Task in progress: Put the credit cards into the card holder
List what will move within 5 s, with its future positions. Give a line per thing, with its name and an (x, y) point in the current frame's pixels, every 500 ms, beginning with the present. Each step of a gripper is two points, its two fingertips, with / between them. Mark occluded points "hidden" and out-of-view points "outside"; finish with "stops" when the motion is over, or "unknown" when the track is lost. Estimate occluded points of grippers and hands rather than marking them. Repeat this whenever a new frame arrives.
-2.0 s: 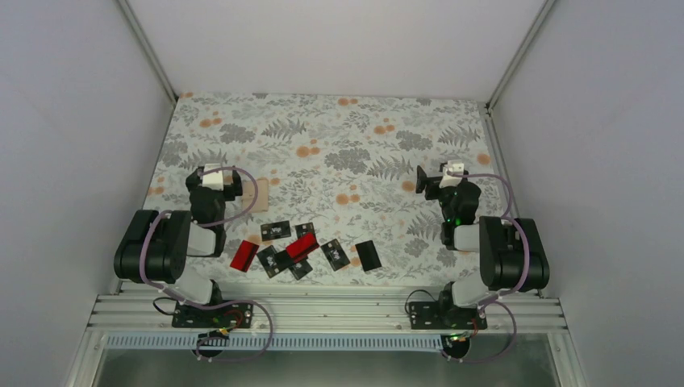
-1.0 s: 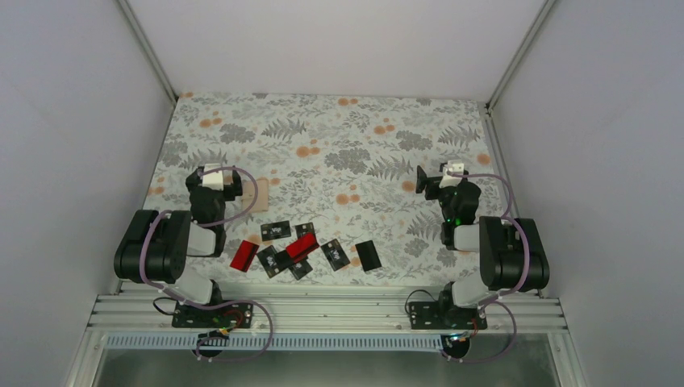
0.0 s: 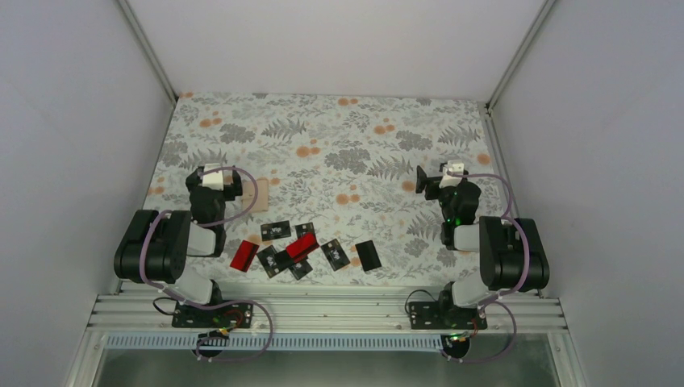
beige card holder: (254, 196) (254, 196) (254, 196) (254, 196) (255, 195) (260, 194) (273, 180) (294, 171) (315, 162) (326, 149) (329, 146)
robot's left gripper: (200, 167)/(234, 167) (200, 166)/(234, 165) (207, 154)/(239, 149) (235, 190)/(252, 185) (240, 202)/(249, 199) (249, 198)/(249, 197) (264, 183)/(264, 183) (283, 173)/(283, 172) (304, 166)/(304, 166) (313, 152)/(313, 152) (315, 149)/(315, 149)
robot's right gripper: (419, 166)/(450, 164) (421, 159)/(452, 158) (419, 124)/(448, 126) (386, 131)/(407, 132) (379, 145)/(398, 149) (377, 147)/(398, 152) (401, 113)/(428, 120) (367, 158)/(383, 166) (339, 171)/(345, 175) (335, 161)/(337, 164) (335, 154)/(335, 154)

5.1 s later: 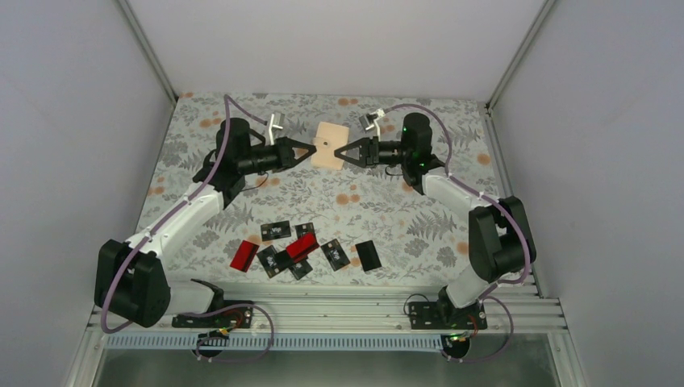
beige card holder: (330, 145) (333, 151) (335, 160) (337, 172) (337, 181) stops
robot's left gripper: (315, 149)/(315, 149) (291, 144)/(310, 143) (273, 150)/(303, 151) (320, 176)/(337, 182) (321, 177)/(334, 182) (319, 181)/(332, 186) (318, 182)/(331, 187) (317, 181)/(330, 186) (270, 188)/(285, 189) (282, 168)/(302, 168) (305, 179)/(319, 180)
robot's right gripper: (335, 153)/(335, 154) (336, 157)/(337, 157) (341, 162)/(343, 163) (337, 184)/(339, 184) stops

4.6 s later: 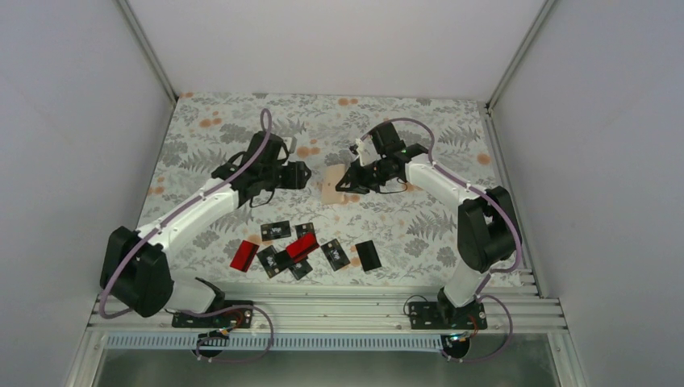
beige card holder: (333, 184) (333, 183) (333, 183) (334, 185) (336, 193) (336, 203) (340, 204) (346, 204) (349, 205) (346, 204) (339, 205)
robot's left gripper: (291, 172)/(310, 173) (307, 183)/(320, 183) (313, 181)/(321, 182) (320, 181)/(320, 181) (320, 191)/(321, 191) (320, 197)/(321, 197) (325, 198)/(326, 198) (337, 192)/(337, 192) (340, 191)/(341, 191) (332, 192)/(333, 192) (303, 202)/(312, 203)
robot's right gripper: (337, 189)/(339, 189) (337, 188)/(339, 189) (337, 188)/(339, 189) (337, 188)/(339, 189) (340, 201)/(342, 201) (350, 201)/(359, 202) (351, 198)/(366, 198) (348, 195)/(363, 196) (354, 200)/(360, 200) (359, 203)/(360, 203) (360, 203)/(360, 203)

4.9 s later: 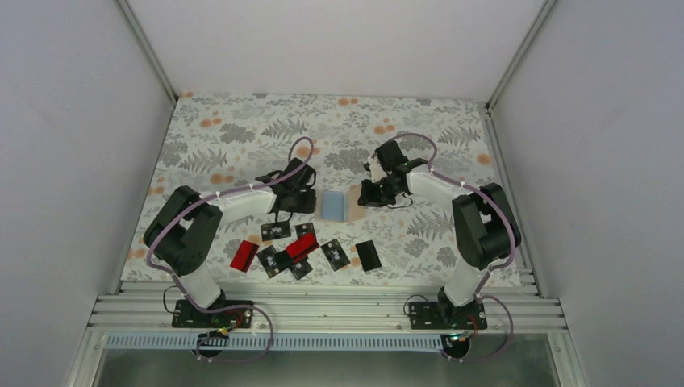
plain black card: (368, 255) (368, 255) (368, 255) (368, 255) (368, 255) (368, 255) (368, 257) (368, 268) (368, 275) stops
robot's left gripper: (304, 203)/(312, 203) (303, 197)/(313, 198) (303, 203)/(315, 204) (313, 211)/(324, 214) (327, 225)/(337, 229) (344, 237)/(354, 242) (363, 241)/(373, 246) (369, 248)/(377, 253) (367, 259)/(376, 264) (360, 254)/(367, 258) (361, 254)/(363, 255)
robot's right gripper: (359, 203)/(360, 203) (359, 202)/(365, 203) (359, 201)/(368, 202) (359, 195)/(369, 196) (368, 201)/(378, 202) (372, 198)/(400, 201) (386, 232)/(412, 244) (389, 243)/(416, 257) (381, 269)/(407, 283) (376, 276)/(399, 290) (372, 281)/(388, 295)

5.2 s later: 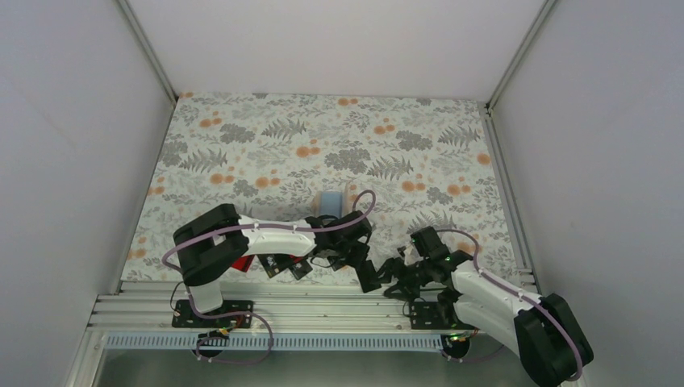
plain black card: (368, 276) (368, 276) (368, 276) (368, 276) (366, 276) (364, 274) (364, 261) (365, 221) (364, 165) (356, 124) (347, 125)
robot's left gripper: (363, 258)/(364, 258) (363, 263)/(363, 263) (365, 263)/(365, 263) (366, 264)/(366, 264) (366, 264)/(367, 264) (367, 264)/(367, 264) (359, 258)/(359, 258) (333, 211)/(338, 212) (314, 166)/(325, 167) (327, 132)/(334, 137) (336, 130)/(338, 132)
robot's right gripper: (371, 281)/(385, 295) (369, 279)/(382, 293) (369, 279)/(380, 292) (370, 280)/(379, 290) (369, 281)/(376, 290) (372, 284)/(374, 286) (371, 278)/(372, 279) (372, 228)/(372, 228) (373, 174)/(373, 175) (365, 138)/(365, 138) (358, 141)/(358, 141)

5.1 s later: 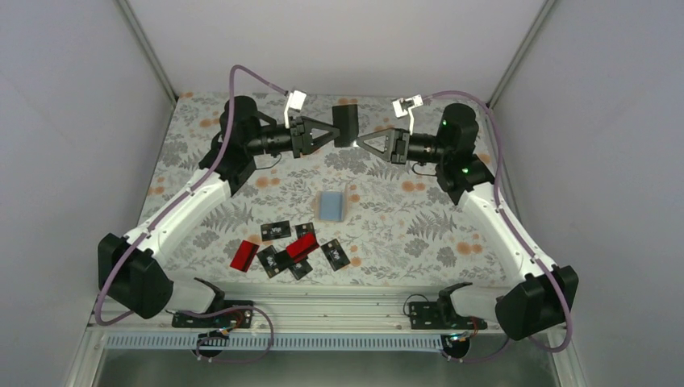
plain black card: (345, 125) (346, 126) (345, 132) (346, 133) (348, 133) (347, 135) (336, 140) (316, 174) (331, 184) (346, 189) (352, 191)
robot's left gripper: (337, 130)/(338, 131) (338, 132)/(338, 132) (337, 138)/(337, 138) (337, 138)/(337, 138) (339, 139)/(339, 139) (339, 139)/(340, 141) (305, 163)/(316, 165) (285, 181)/(299, 181) (290, 188)/(303, 189) (316, 192)/(328, 194) (329, 195)/(337, 196)
robot's right gripper: (358, 140)/(358, 140) (358, 129)/(360, 125) (357, 135)/(359, 129) (357, 136)/(359, 131) (356, 137)/(357, 135) (356, 137)/(356, 136) (342, 142)/(343, 142) (320, 174)/(321, 174) (335, 183)/(336, 183) (351, 187)/(352, 187) (357, 193)/(358, 194)

